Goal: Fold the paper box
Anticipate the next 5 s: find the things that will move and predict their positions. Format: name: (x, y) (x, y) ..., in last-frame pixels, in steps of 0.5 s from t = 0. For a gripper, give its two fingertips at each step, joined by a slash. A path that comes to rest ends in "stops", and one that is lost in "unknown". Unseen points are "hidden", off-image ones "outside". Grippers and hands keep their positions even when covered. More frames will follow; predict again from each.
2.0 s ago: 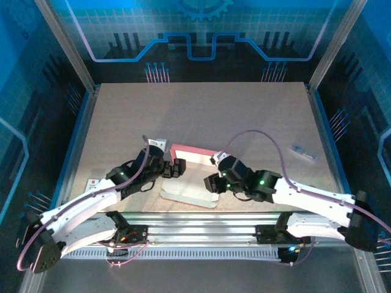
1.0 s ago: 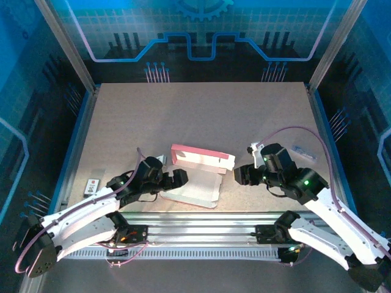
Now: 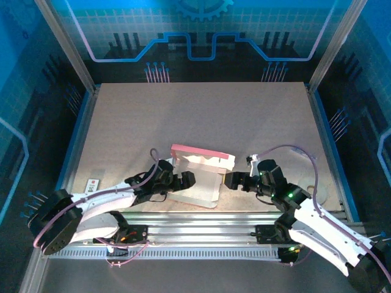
pink and white paper box: (195, 174) (195, 174) (196, 174) (196, 175) (197, 175) (198, 175) (199, 174) (201, 173) (202, 173) (206, 173) (206, 174)
robot's left gripper: (176, 183)/(193, 179) (177, 185)/(194, 178) (177, 189)/(194, 181) (175, 186)/(194, 181) (175, 190)/(194, 186) (177, 190)/(196, 185) (179, 190)/(197, 184) (180, 191)/(198, 185) (182, 190)/(200, 184) (188, 190)/(206, 184) (188, 190)/(206, 184)
robot's right gripper: (225, 177)/(239, 177) (226, 172)/(235, 174) (224, 170)/(232, 173) (222, 171)/(230, 174) (223, 170)/(230, 173) (221, 167)/(227, 170) (224, 166)/(231, 169) (223, 166)/(230, 169) (221, 163)/(228, 166) stops

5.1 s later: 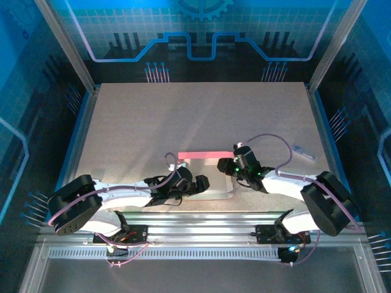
robot's right gripper: (220, 163)/(227, 164) (232, 164)/(241, 165) (226, 150)/(237, 150) (224, 151)/(235, 152) (220, 151)/(230, 151) (221, 149)/(230, 149) (242, 147)/(251, 148) (240, 148)/(249, 148) (238, 149)/(238, 149) (231, 152)/(232, 152) (230, 153)/(231, 153)

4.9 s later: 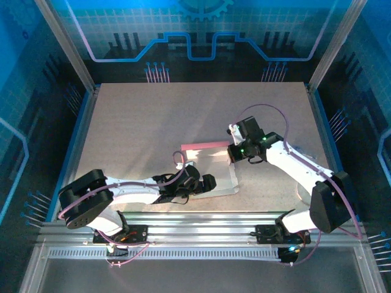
pink and white paper box: (210, 168) (208, 170) (202, 172) (197, 174) (195, 175) (195, 176) (195, 176) (194, 176) (194, 176) (193, 176) (185, 174)
robot's left gripper: (195, 189)/(213, 183) (192, 191)/(209, 186) (180, 167)/(197, 162) (172, 150)/(188, 145) (185, 145)/(198, 141) (188, 143)/(200, 139) stops
robot's right gripper: (230, 153)/(231, 153) (227, 153)/(227, 153) (215, 147)/(216, 147) (206, 148)/(207, 148) (204, 149)/(205, 149) (204, 149)/(204, 149) (203, 151)/(205, 149) (210, 151)/(217, 146) (211, 150)/(214, 148) (204, 153)/(208, 151) (198, 154)/(201, 151)

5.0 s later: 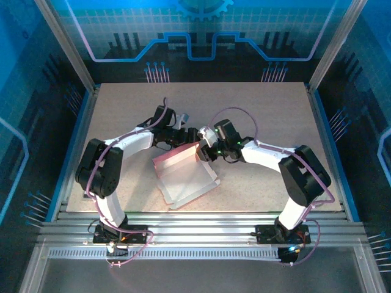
robot's left gripper: (190, 142)/(201, 139) (191, 143)/(201, 140) (193, 143)/(203, 140) (197, 143)/(204, 139) (196, 143)/(204, 139) (195, 142)/(203, 138) (195, 140)/(203, 136) (193, 141)/(202, 138) (189, 140)/(202, 137) (187, 132)/(200, 134) (193, 133)/(206, 139)
robot's right gripper: (198, 154)/(201, 151) (197, 151)/(201, 148) (197, 148)/(202, 145) (197, 145)/(201, 143) (197, 146)/(200, 143) (198, 143)/(200, 143) (200, 140)/(201, 140) (197, 143)/(202, 140) (201, 158)/(212, 152) (206, 168)/(222, 162) (216, 171)/(232, 167)

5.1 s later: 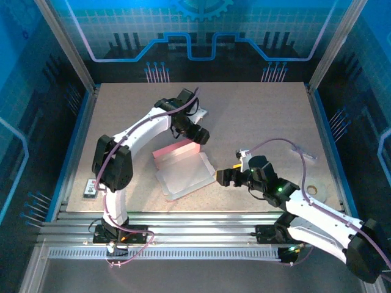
pink and white paper box: (184, 169) (184, 169) (190, 172) (194, 170) (197, 167) (196, 165) (194, 162) (192, 159) stops
robot's left gripper: (192, 134)/(205, 141) (193, 138)/(202, 143) (195, 140)/(200, 143) (185, 139)/(191, 139) (176, 144)/(181, 141) (171, 151)/(175, 147) (164, 155)/(167, 151) (162, 153)/(164, 149) (161, 157)/(163, 152) (162, 156)/(164, 152) (160, 152)/(167, 144)
robot's right gripper: (217, 172)/(233, 167) (218, 174)/(233, 170) (221, 169)/(236, 168) (227, 167)/(240, 168) (223, 168)/(234, 167) (223, 170)/(234, 168) (224, 170)/(233, 170) (218, 169)/(225, 169) (217, 167)/(222, 168) (217, 169)/(221, 169) (216, 159)/(218, 158)

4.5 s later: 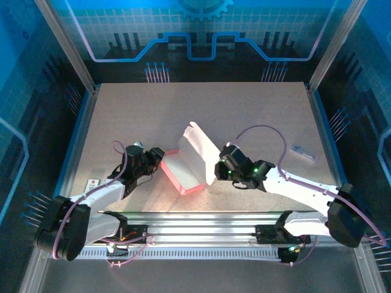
pink and white paper box: (190, 161) (190, 159) (190, 157) (192, 160) (192, 160) (192, 160) (193, 160) (198, 161) (200, 162) (202, 162) (203, 164)
robot's left gripper: (162, 156)/(164, 152) (160, 151)/(167, 143) (161, 145)/(172, 141) (162, 128)/(174, 130) (166, 125)/(175, 131) (172, 126)/(180, 131) (176, 125)/(181, 130) (182, 131)/(185, 133) (183, 131)/(185, 133) (186, 138)/(188, 140) (180, 143)/(185, 148)
robot's right gripper: (218, 169)/(221, 169) (216, 159)/(218, 158) (215, 157)/(217, 156) (215, 158)/(221, 154) (217, 160)/(223, 158) (218, 161)/(224, 158) (218, 161)/(223, 159) (225, 159)/(229, 158) (228, 159)/(233, 158) (229, 158)/(232, 158) (225, 156)/(231, 153)

